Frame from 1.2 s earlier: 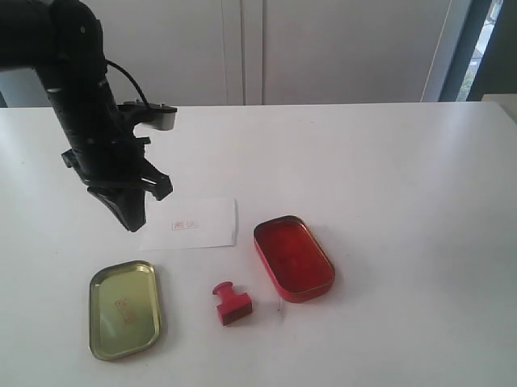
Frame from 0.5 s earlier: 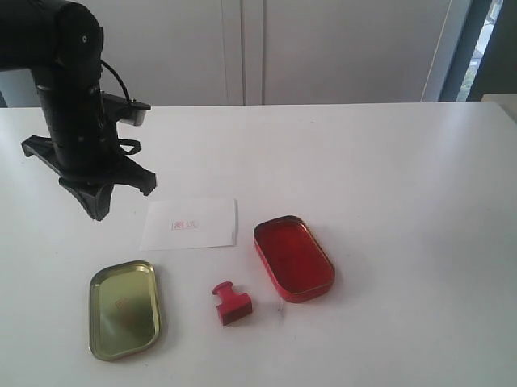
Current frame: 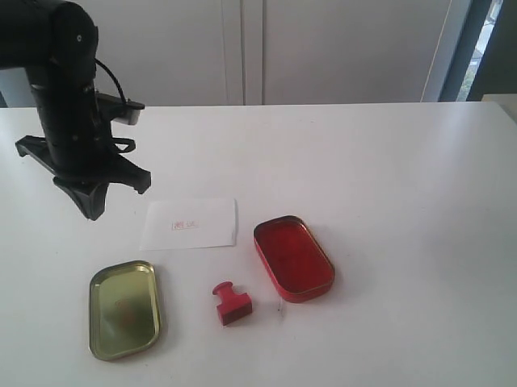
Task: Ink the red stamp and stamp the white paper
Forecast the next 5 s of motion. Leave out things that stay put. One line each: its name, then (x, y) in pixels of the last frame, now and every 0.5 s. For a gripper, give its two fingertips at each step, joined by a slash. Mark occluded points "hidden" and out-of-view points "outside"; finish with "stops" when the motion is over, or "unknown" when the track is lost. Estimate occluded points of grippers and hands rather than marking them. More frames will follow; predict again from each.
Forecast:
robot's left gripper: (90, 212)/(93, 213) (64, 208)/(67, 208) (51, 195)/(54, 195) (14, 198)/(18, 198) outside outside outside outside outside outside outside

